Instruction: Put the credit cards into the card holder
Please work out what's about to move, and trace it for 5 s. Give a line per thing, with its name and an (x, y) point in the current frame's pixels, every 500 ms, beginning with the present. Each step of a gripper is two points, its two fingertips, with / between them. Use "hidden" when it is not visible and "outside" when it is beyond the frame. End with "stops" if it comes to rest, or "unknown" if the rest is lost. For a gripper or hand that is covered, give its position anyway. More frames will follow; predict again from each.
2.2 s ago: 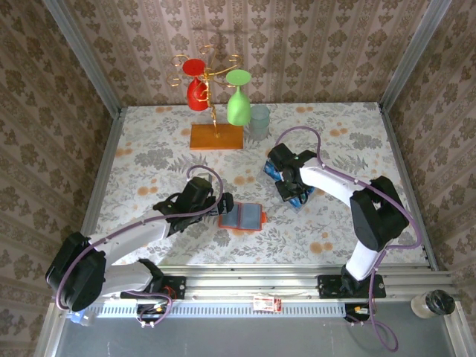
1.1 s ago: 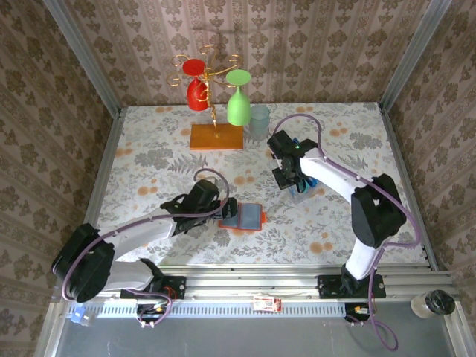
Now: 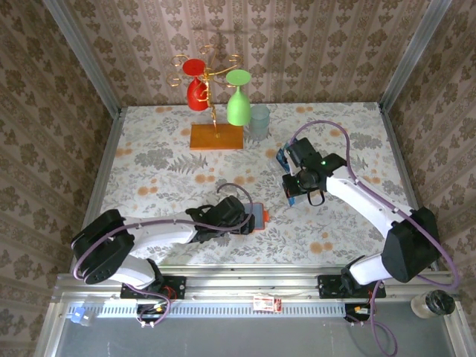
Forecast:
blue credit card: (289, 193) (286, 193) (274, 197) (268, 198) (262, 199) (257, 201) (251, 204) (249, 205) (248, 208) (247, 212) (247, 215)
robot's left gripper: (224, 218)/(249, 220) (222, 220)/(248, 222) (202, 208)/(229, 208) (201, 211)/(227, 211) (205, 212)/(231, 213) (207, 212)/(233, 213) (202, 217)/(228, 218) stops
robot's right gripper: (291, 188)/(291, 188) (290, 188)/(290, 188) (281, 193)/(281, 193) (275, 195)/(275, 195) (269, 192)/(269, 192) (259, 197)/(259, 197) (257, 201)/(257, 201) (254, 202)/(254, 202) (253, 204)/(253, 204) (253, 209)/(253, 209) (253, 212)/(253, 212)

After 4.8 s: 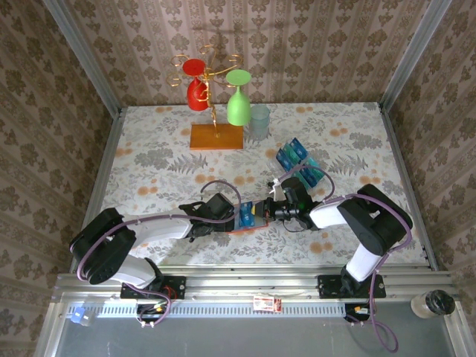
blue credit card: (247, 214) (248, 216) (245, 217) (243, 216) (243, 216) (242, 216) (238, 217) (235, 217) stops
robot's left gripper: (201, 218)/(227, 219) (201, 218)/(227, 219) (202, 218)/(227, 219) (201, 217)/(227, 217) (196, 214)/(222, 212) (192, 218)/(218, 218) (194, 218)/(220, 218) (194, 217)/(220, 217) (190, 213)/(216, 211) (192, 217)/(217, 215) (191, 217)/(217, 215)
robot's right gripper: (252, 211)/(252, 211) (254, 214)/(254, 214) (253, 215)/(253, 215) (246, 213)/(252, 214) (254, 207)/(255, 207) (255, 216)/(255, 216) (250, 217)/(250, 217) (244, 218)/(244, 218) (245, 210)/(245, 210) (241, 212)/(241, 212) (240, 215)/(240, 215)

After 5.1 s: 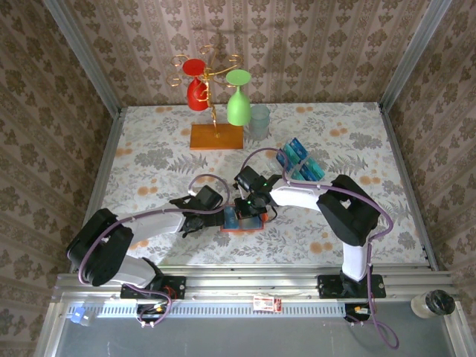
robot's left gripper: (191, 217)/(217, 215) (191, 216)/(217, 214) (186, 210)/(212, 206) (190, 211)/(216, 207) (185, 221)/(211, 219) stops
robot's right gripper: (239, 215)/(239, 215) (239, 213)/(239, 213) (253, 201)/(255, 201) (253, 213)/(253, 213) (244, 223)/(244, 223) (243, 223)/(243, 223) (241, 223)/(241, 223) (241, 223)/(241, 223) stops

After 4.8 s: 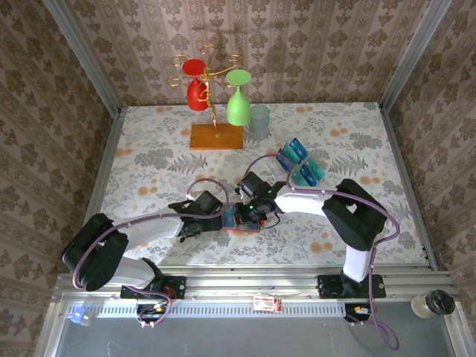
robot's left gripper: (188, 222)/(214, 220) (187, 215)/(213, 211) (202, 203)/(228, 203) (216, 207)/(241, 210) (217, 208)/(243, 211) (215, 213)/(240, 216) stops
robot's right gripper: (237, 222)/(237, 222) (249, 206)/(249, 206) (260, 206)/(260, 206) (259, 207)/(259, 207) (255, 209)/(255, 209) (249, 210)/(249, 210) (248, 209)/(249, 209) (246, 206)/(252, 207) (244, 210)/(252, 212) (245, 210)/(252, 211) (247, 212)/(255, 213)

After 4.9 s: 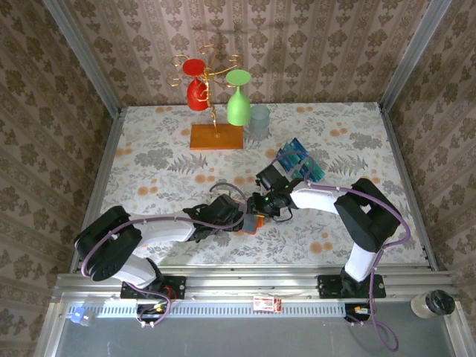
robot's left gripper: (214, 215)/(237, 217) (214, 215)/(237, 217) (214, 215)/(237, 217) (208, 214)/(232, 215) (207, 217)/(231, 219) (206, 217)/(227, 218) (206, 217)/(227, 218) (206, 217)/(227, 218) (201, 214)/(226, 213) (185, 208)/(210, 204) (179, 214)/(203, 209)
robot's right gripper: (248, 212)/(255, 213) (244, 210)/(251, 212) (242, 209)/(247, 210) (247, 211)/(247, 211) (241, 211)/(241, 211) (238, 207)/(245, 208) (240, 209)/(248, 211) (237, 208)/(244, 209) (232, 205)/(240, 207) (213, 203)/(223, 205) (208, 208)/(218, 210)

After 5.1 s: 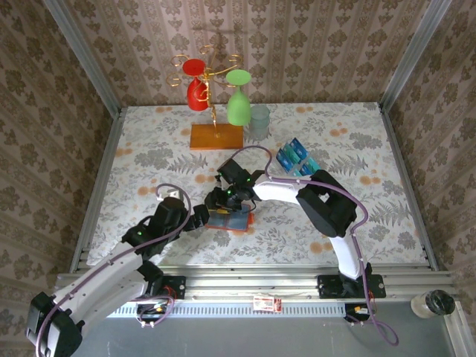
orange card holder: (229, 216) (229, 216) (228, 216) (228, 216) (239, 211) stops
robot's left gripper: (179, 215)/(203, 209) (182, 216)/(206, 211) (188, 213)/(212, 207) (196, 206)/(219, 198) (209, 200)/(231, 191) (221, 177)/(240, 162) (227, 160)/(245, 136) (228, 154)/(246, 129) (228, 153)/(246, 128) (223, 153)/(240, 128) (206, 184)/(224, 162)
robot's right gripper: (207, 208)/(217, 210) (222, 197)/(232, 199) (250, 211)/(260, 211) (257, 212)/(257, 212) (265, 206)/(269, 206) (286, 178)/(295, 177) (298, 177)/(307, 174) (300, 179)/(305, 177) (300, 178)/(300, 178) (296, 170)/(296, 170) (278, 183)/(278, 183)

